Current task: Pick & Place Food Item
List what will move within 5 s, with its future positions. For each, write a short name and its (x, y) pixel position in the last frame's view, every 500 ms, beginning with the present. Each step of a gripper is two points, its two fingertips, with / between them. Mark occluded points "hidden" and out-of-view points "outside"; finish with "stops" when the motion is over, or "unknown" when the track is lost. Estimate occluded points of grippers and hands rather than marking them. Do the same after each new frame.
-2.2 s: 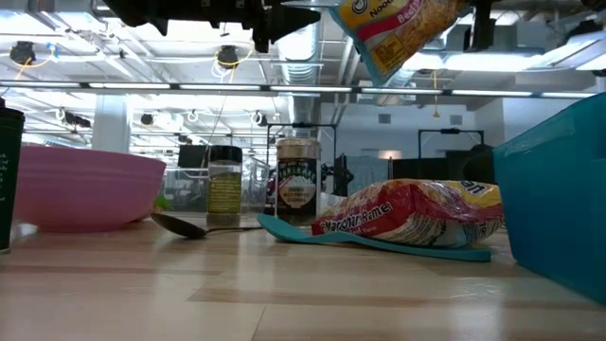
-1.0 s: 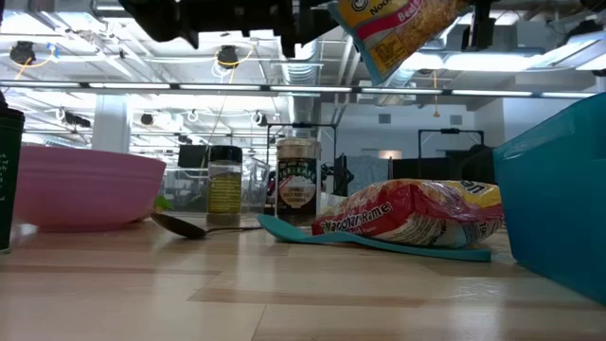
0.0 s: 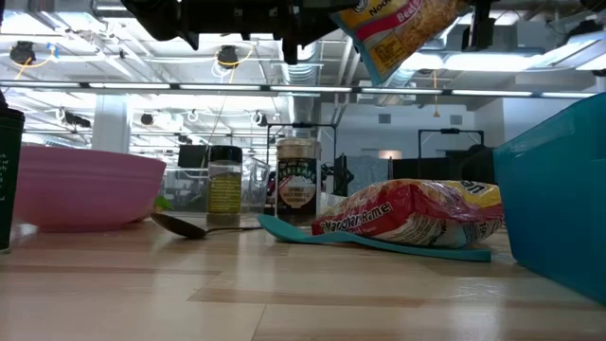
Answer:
yellow beef noodle packet: (401, 20) (401, 21) (402, 22) (344, 34) (299, 32) (264, 48) (233, 78) (202, 107) (182, 128) (169, 142) (157, 155)
robot's left gripper: (355, 14)/(357, 1) (356, 9)/(356, 7) (356, 9)/(356, 9) (330, 3)/(330, 3) outside (244, 20)/(244, 20) (222, 55)/(222, 55) (201, 81)/(201, 81) (179, 96)/(179, 96) (165, 106)/(165, 106) (156, 126)/(156, 126)

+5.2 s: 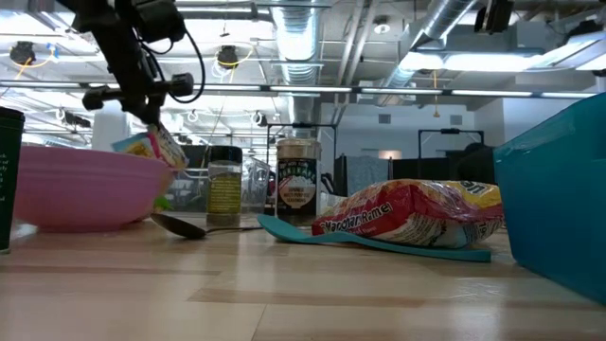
yellow beef noodle packet: (151, 161) (154, 168) (152, 177) (151, 180) (153, 182) (161, 191) (176, 199) stops
robot's left gripper: (160, 129)/(160, 129) (161, 130)/(161, 130) (155, 148)/(155, 148) (155, 148)/(157, 148) (150, 146)/(164, 142) (146, 127)/(164, 120) (172, 118)/(184, 109) (218, 67)/(222, 55) (230, 15)/(229, 0) outside outside
robot's right gripper: outside outside outside outside outside outside outside outside outside outside outside/(416, 14)

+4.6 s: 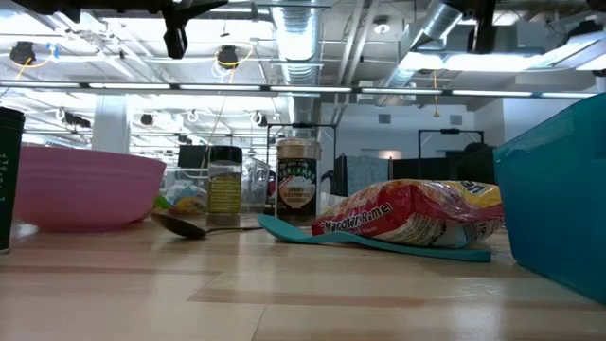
robot's right gripper: outside (417, 6)/(418, 22) (456, 44)/(459, 52) (503, 101)/(509, 105) (504, 131)/(511, 133) (513, 143)/(520, 144) (510, 143)/(523, 144) (502, 149)/(531, 150) (501, 158)/(529, 158) (502, 176)/(532, 177) (503, 189)/(533, 190)

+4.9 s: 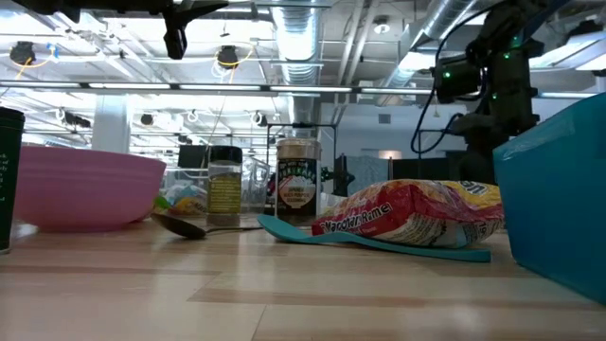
spice jar with yellow lid: hidden hidden hidden hidden hidden hidden hidden hidden (505, 140) (480, 80) (454, 21)
robot's right gripper: (498, 186)/(529, 187) (499, 190)/(529, 191) (500, 190)/(529, 191) (507, 202)/(536, 203) (509, 202)/(531, 203) (509, 202)/(530, 202) (509, 202)/(530, 202) (509, 202)/(530, 202) (493, 151)/(510, 153) (447, 64)/(460, 77) (450, 11)/(459, 32)

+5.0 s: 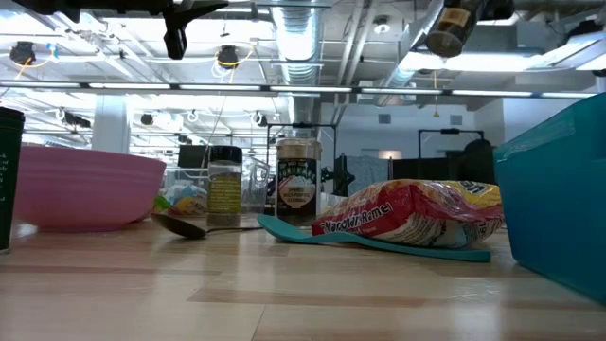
spice jar with yellow lid: (454, 21) (472, 7) hidden (574, 26) (582, 61) (577, 82) (575, 100) (573, 116) (572, 110) (569, 69) (569, 56)
robot's right gripper: (450, 11)/(459, 32) outside outside (603, 15)/(572, 54) outside/(579, 117) outside/(576, 157) outside/(576, 157) outside/(564, 158) outside/(562, 144) outside/(542, 54) outside/(545, 43)

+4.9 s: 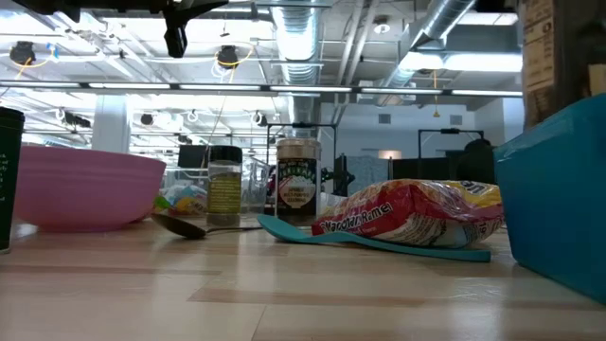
spice jar with yellow lid: (566, 49) (580, 83) (594, 117) (604, 144) stops
robot's right gripper: outside/(541, 33) outside/(555, 73) (604, 12)/(545, 73) outside/(486, 30) outside/(423, 16) (404, 49)/(417, 57) (426, 69)/(441, 75) (461, 119)/(477, 121) (487, 170)/(500, 170) (481, 197)/(491, 197) (478, 215)/(488, 216)

